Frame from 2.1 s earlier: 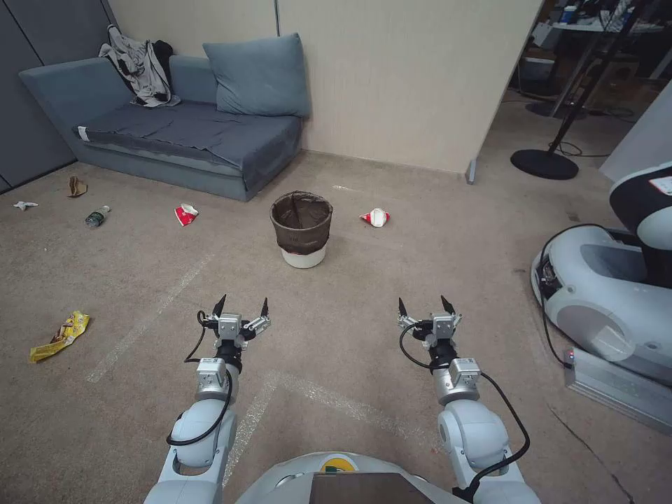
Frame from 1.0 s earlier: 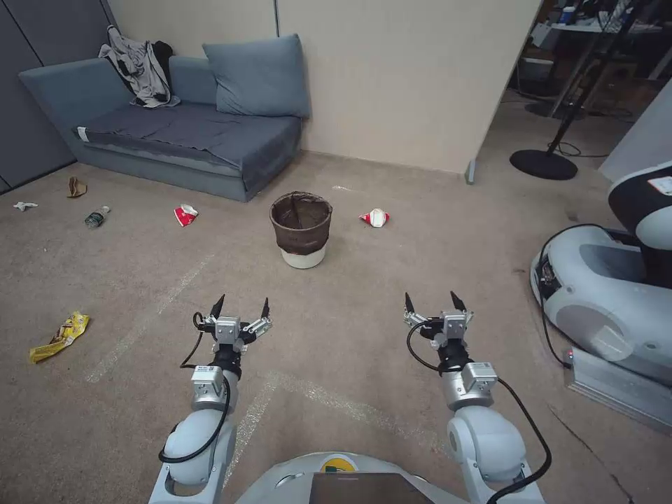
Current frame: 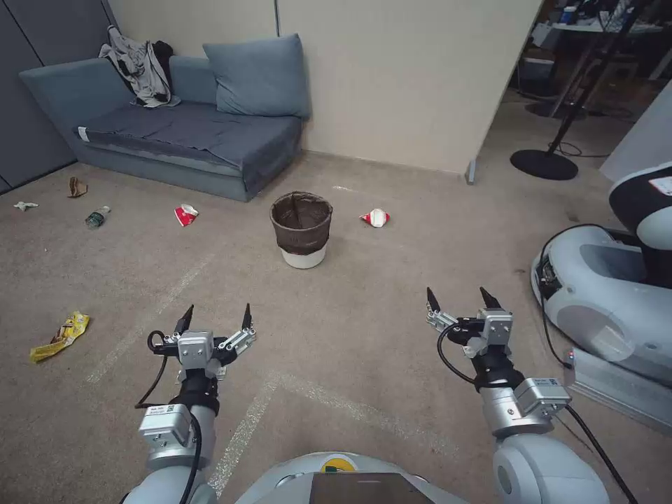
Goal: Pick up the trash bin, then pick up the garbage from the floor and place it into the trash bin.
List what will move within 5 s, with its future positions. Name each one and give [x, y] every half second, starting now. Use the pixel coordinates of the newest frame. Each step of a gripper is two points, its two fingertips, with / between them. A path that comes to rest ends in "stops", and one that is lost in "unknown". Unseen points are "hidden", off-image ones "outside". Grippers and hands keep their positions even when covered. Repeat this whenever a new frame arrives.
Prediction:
trash bin with brown liner: [301, 229] [301, 230] [301, 231] [298, 242] [299, 251] [298, 262] [297, 275] [294, 291] [291, 310] [291, 329] [289, 341]
crushed red and white paper cup: [376, 217] [376, 218] [377, 218] [377, 227] [380, 235] [382, 244] [384, 253] [386, 265] [389, 279] [393, 292] [394, 300]
robot's left gripper: [195, 308]/[250, 304] [180, 306]/[236, 301] [183, 306]/[239, 302] [185, 307]/[240, 302] [185, 307]/[240, 302] [185, 307]/[240, 302] [185, 306]/[240, 302] [186, 306]/[240, 301] [186, 306]/[240, 301] [186, 307]/[241, 302] [196, 307]/[248, 303]

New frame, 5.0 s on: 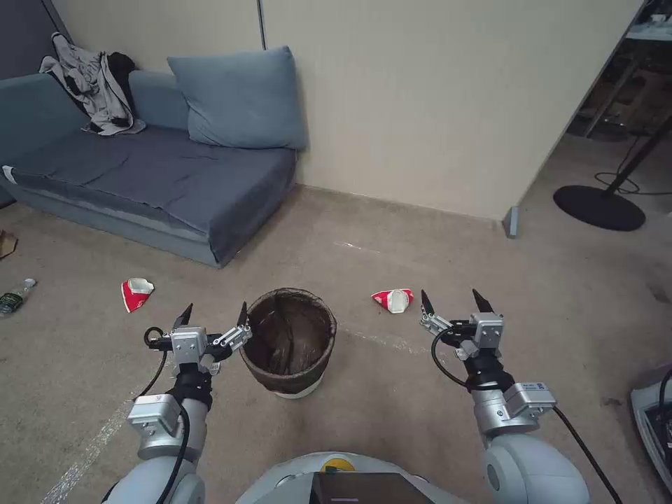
robot's left gripper: [196, 307]/[248, 303] [213, 301]/[261, 303] [218, 299]/[261, 300] [217, 309]/[258, 308] [221, 312]/[260, 311] [228, 316]/[265, 315] [231, 322]/[268, 320] [236, 324]/[267, 322] [247, 323]/[258, 322] [251, 323]/[254, 323] [252, 320]/[254, 319]

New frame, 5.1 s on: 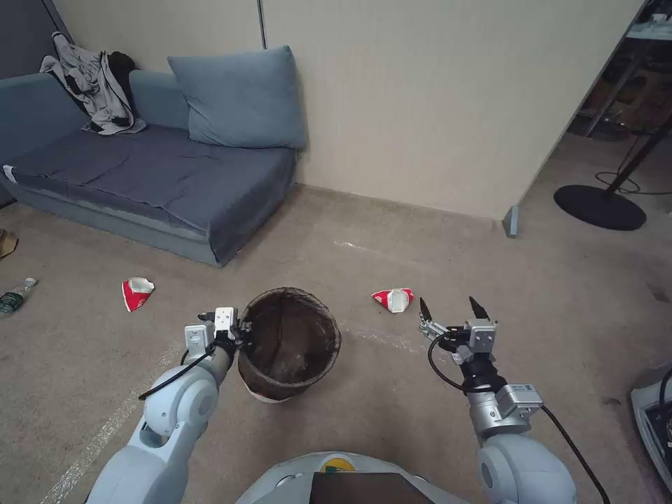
trash bin with brown liner: [289, 344] [294, 329] [289, 324] [284, 320] stops
crushed red and white paper cup: [394, 300] [394, 300] [394, 300] [394, 300] [394, 300] [395, 304] [398, 315] [402, 334] [407, 356] [411, 376] [415, 384]
robot's left gripper: [251, 315]/[253, 315] [250, 300]/[253, 300] [244, 292]/[247, 292] [234, 292]/[237, 292] stops
robot's right gripper: [468, 300]/[422, 300] [469, 299]/[423, 299] [472, 299]/[425, 298] [474, 297]/[427, 296] [476, 297]/[429, 296] [476, 298]/[429, 296] [476, 298]/[429, 297] [474, 298]/[428, 297] [473, 299]/[427, 298] [473, 299]/[427, 298] [472, 312]/[429, 316]

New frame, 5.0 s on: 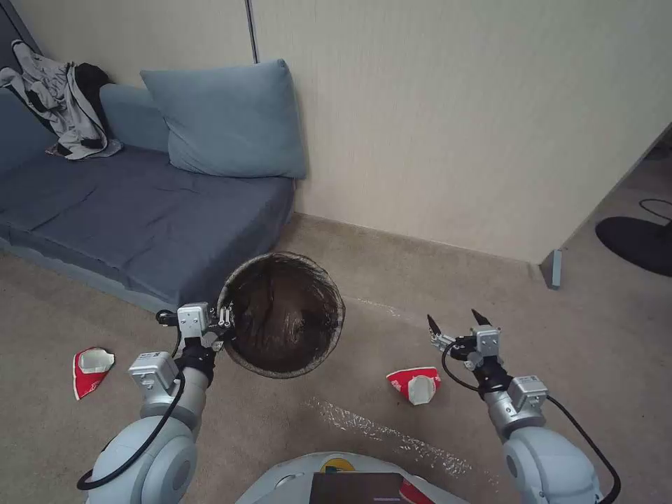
crushed red and white paper cup: [415, 384] [415, 384] [415, 384] [415, 384] [415, 384] [415, 384] [413, 384] [412, 386] [411, 391] stops
robot's right gripper: [472, 312]/[429, 316] [467, 321]/[431, 331] [455, 332]/[429, 350] [454, 346]/[430, 365] [443, 359]/[420, 378] [437, 365]/[415, 385] [429, 369]/[407, 388] [423, 369]/[402, 388] [414, 379]/[404, 389] [410, 387]/[410, 387] [413, 386]/[412, 386]

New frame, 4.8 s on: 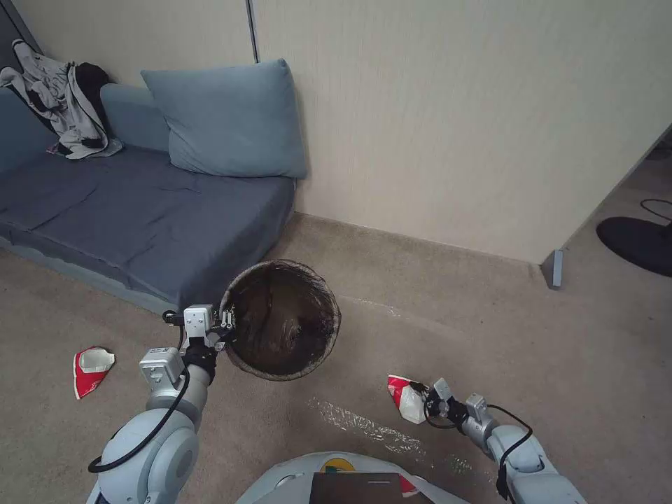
trash bin with brown liner: [280, 320] [280, 320] [282, 322] [284, 324] [288, 326] [293, 326] [298, 326] [302, 325] stops
crushed red and white paper cup: [411, 398] [412, 391] [412, 368] [407, 341] [398, 312] [382, 305] [366, 298] [347, 295] [323, 303] [318, 313] [322, 332]
robot's left gripper: [232, 294]/[235, 294] [233, 294]/[235, 294] [233, 295]/[236, 295] [237, 297]/[240, 297] [239, 299]/[242, 299] [244, 306]/[247, 306] [253, 303]/[256, 303] [260, 294]/[262, 294] stops
robot's right gripper: [411, 387]/[411, 387] [413, 375]/[413, 375] [415, 353]/[415, 353] [412, 322]/[412, 323] [410, 286]/[410, 286] [414, 251]/[414, 251] [381, 253]/[381, 253] [357, 266]/[357, 266] [331, 276]/[330, 276] [322, 284]/[322, 285] [323, 277]/[314, 291]

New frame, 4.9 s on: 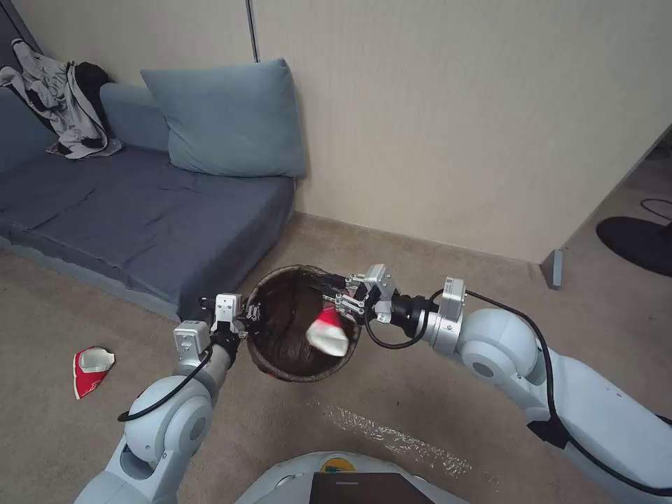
trash bin with brown liner: [303, 323] [304, 323] [301, 320] [291, 323] [290, 328] [287, 329] stops
crushed red and white paper cup: [329, 331] [294, 337] [291, 337] [281, 339] [279, 339] [273, 339] [272, 354] stops
robot's left gripper: [261, 292]/[263, 292] [262, 292]/[264, 292] [258, 291]/[261, 291] [246, 296]/[249, 296] [244, 299]/[246, 299] [240, 299]/[243, 299] stops
robot's right gripper: [322, 280]/[315, 289] [331, 267]/[310, 295] [367, 252]/[340, 285] [406, 251]/[371, 274] [463, 287]/[419, 297] [465, 301]/[418, 305] [469, 298]/[422, 302] [467, 297]/[422, 301] stops

